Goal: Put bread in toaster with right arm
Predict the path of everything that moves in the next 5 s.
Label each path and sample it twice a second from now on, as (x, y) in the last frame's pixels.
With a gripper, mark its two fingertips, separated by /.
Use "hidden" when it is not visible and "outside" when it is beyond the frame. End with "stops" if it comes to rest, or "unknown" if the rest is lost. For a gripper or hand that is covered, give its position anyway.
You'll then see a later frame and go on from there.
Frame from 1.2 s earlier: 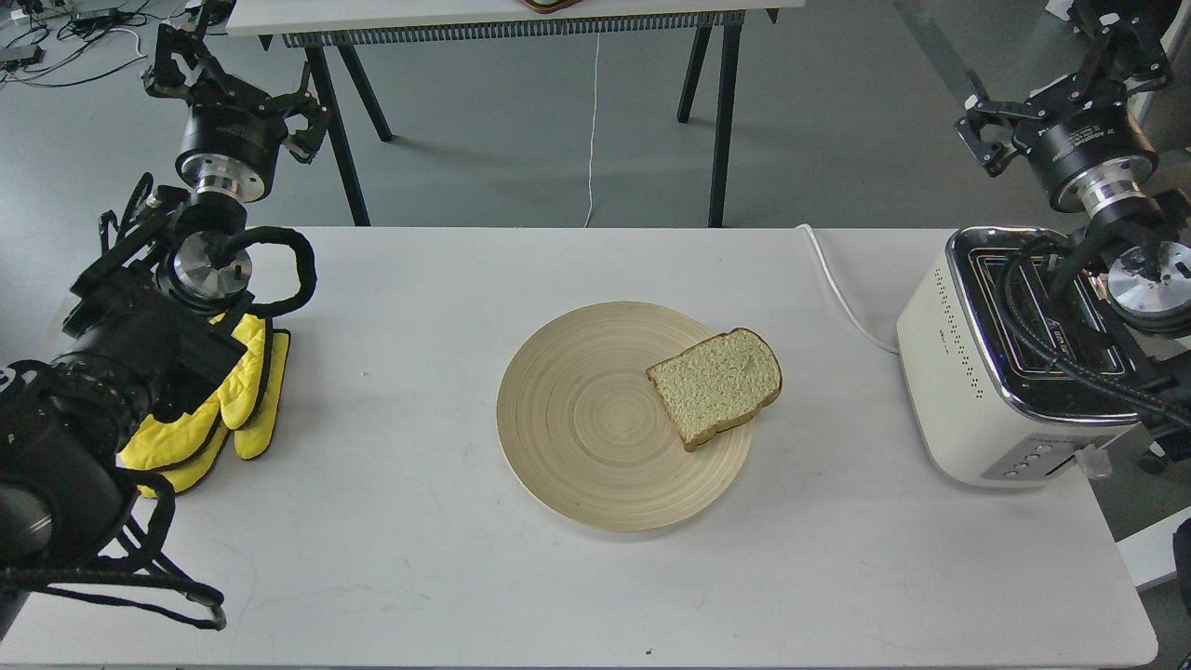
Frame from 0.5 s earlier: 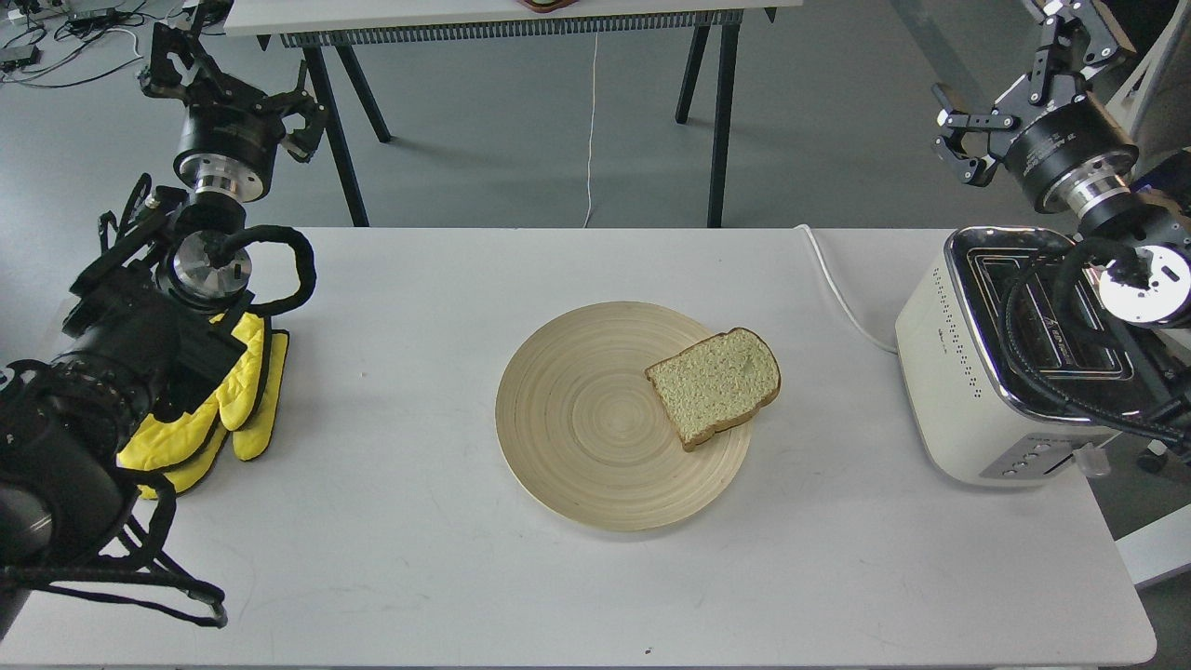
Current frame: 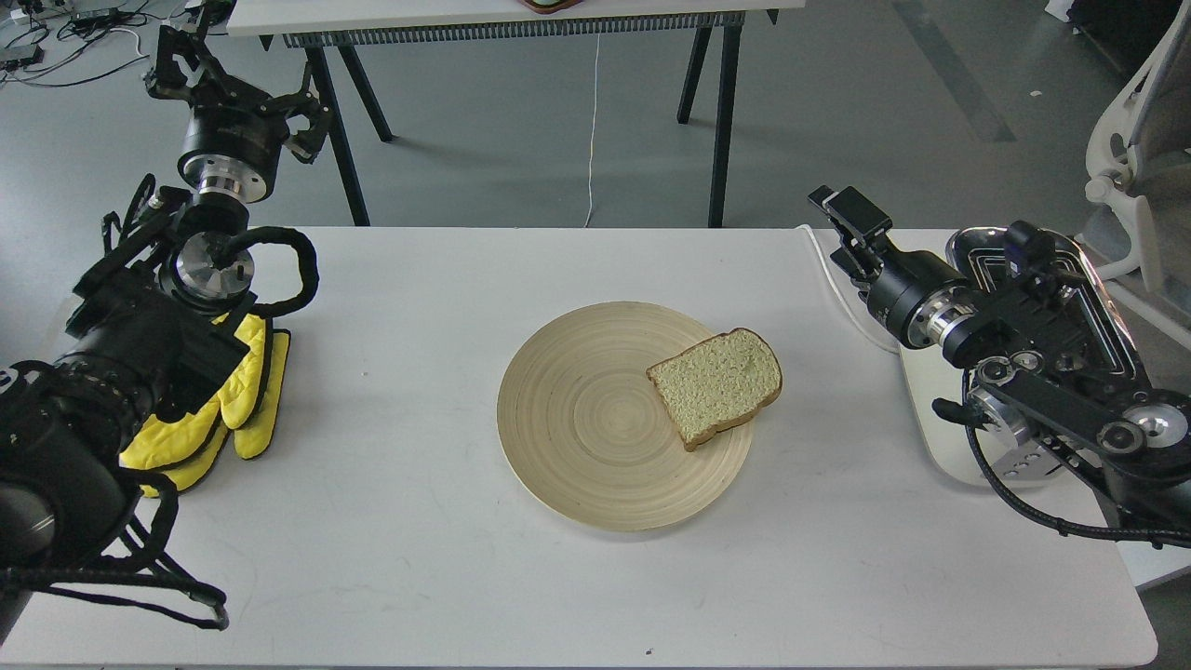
slice of bread: (715, 387) (715, 387) (714, 386) (769, 348) (874, 278) (978, 208) (1092, 228) (1077, 264) (1042, 292) (1014, 309) (1014, 309)
robot's right gripper: (824, 191)/(843, 244) (786, 328)/(819, 360) (749, 357)/(769, 376) (757, 361)/(761, 364) (807, 275)/(811, 278) (1003, 160)/(1009, 163) (1147, 195)/(1155, 196) (1112, 231)/(1119, 232) (1070, 243)/(1118, 251) (1099, 47)/(1123, 115) (1056, 7)/(994, 100)

